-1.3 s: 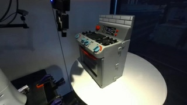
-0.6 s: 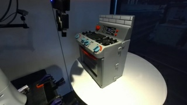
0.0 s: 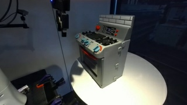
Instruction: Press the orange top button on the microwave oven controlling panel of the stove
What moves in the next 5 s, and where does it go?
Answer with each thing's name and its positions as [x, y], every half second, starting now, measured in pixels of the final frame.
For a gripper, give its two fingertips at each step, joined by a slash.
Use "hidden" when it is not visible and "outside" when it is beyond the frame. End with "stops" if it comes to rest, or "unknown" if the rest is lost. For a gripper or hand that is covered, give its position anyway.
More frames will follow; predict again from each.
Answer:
gripper: [63, 37]/[60, 32] [69, 34]/[65, 29] [80, 31]/[77, 27] [94, 33]/[90, 28] [104, 33]/[100, 29] [109, 33]/[105, 29] [109, 33]/[105, 29] [112, 36]/[109, 31] [114, 36]/[111, 31] [115, 36]/[113, 31] [117, 36]/[114, 31]

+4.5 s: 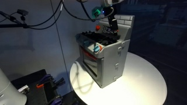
gripper: [116, 36]/[113, 31] [117, 36]/[114, 31] [118, 36]/[115, 32] [119, 37]/[116, 32] [119, 37]/[116, 32] [120, 37]/[117, 32] [120, 37]/[117, 32] [116, 39]/[114, 34] [112, 37]/[110, 33] [105, 36]/[103, 32] [98, 30]/[96, 28]

